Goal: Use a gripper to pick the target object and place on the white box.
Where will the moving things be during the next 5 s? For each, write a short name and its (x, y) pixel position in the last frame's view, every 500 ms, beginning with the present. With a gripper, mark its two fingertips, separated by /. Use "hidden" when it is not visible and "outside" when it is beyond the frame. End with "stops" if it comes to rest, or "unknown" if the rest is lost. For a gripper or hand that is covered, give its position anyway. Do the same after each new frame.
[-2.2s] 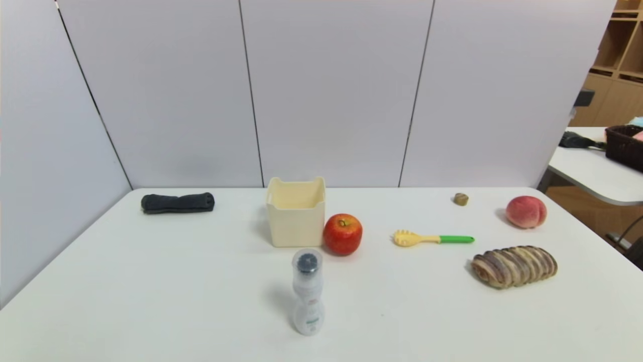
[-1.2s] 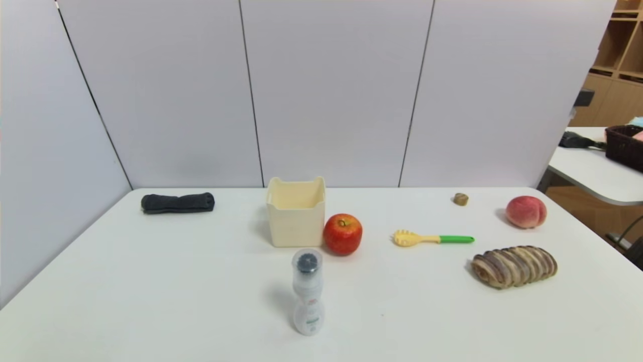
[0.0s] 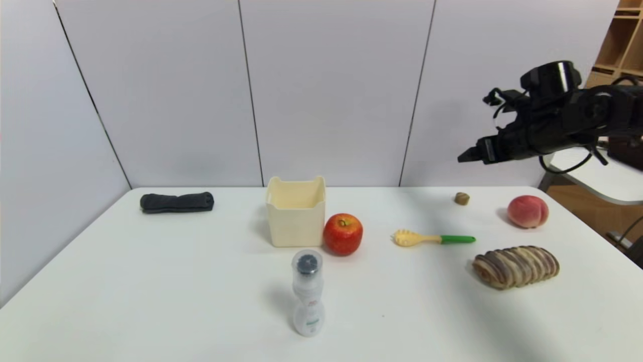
small brown wooden piece: (461, 199) (461, 199) (461, 199) (461, 199) (461, 199) (461, 199) (461, 199) (461, 199) (459, 199) (455, 197) (443, 187)
robot's right gripper: (459, 157)/(501, 148) (445, 179)/(481, 170) (441, 188)/(477, 181) (438, 195)/(474, 191) (436, 197)/(471, 193) (434, 198)/(468, 194) (433, 197)/(468, 193) (434, 198)/(469, 194) (444, 197)/(463, 195) (451, 195)/(459, 194) (441, 185)/(450, 184)

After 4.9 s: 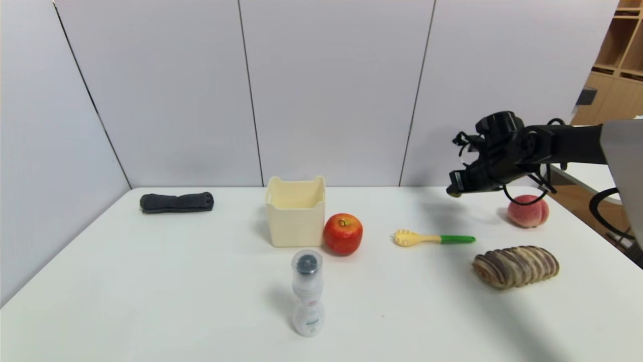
small brown wooden piece: (455, 191) (410, 176) (366, 163) (336, 167) (314, 175) (302, 184) (299, 190) (300, 191) (300, 192) (300, 192) hidden
robot's right gripper: (447, 189)/(456, 187) (410, 174)/(418, 172) (356, 160)/(365, 157) (327, 168)/(335, 163) (303, 172)/(311, 167) (294, 186)/(302, 181) (293, 191)/(301, 186) (294, 193)/(301, 187) (293, 192)/(301, 187) (293, 193)/(302, 187) (286, 197)/(308, 182)

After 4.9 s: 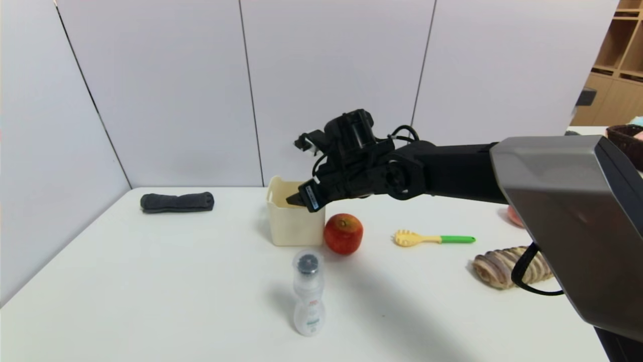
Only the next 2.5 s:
robot's right gripper: (286, 196)/(307, 182) (288, 173)/(318, 156) (365, 139)/(401, 125) (517, 176)/(568, 159) (624, 322)/outside outside

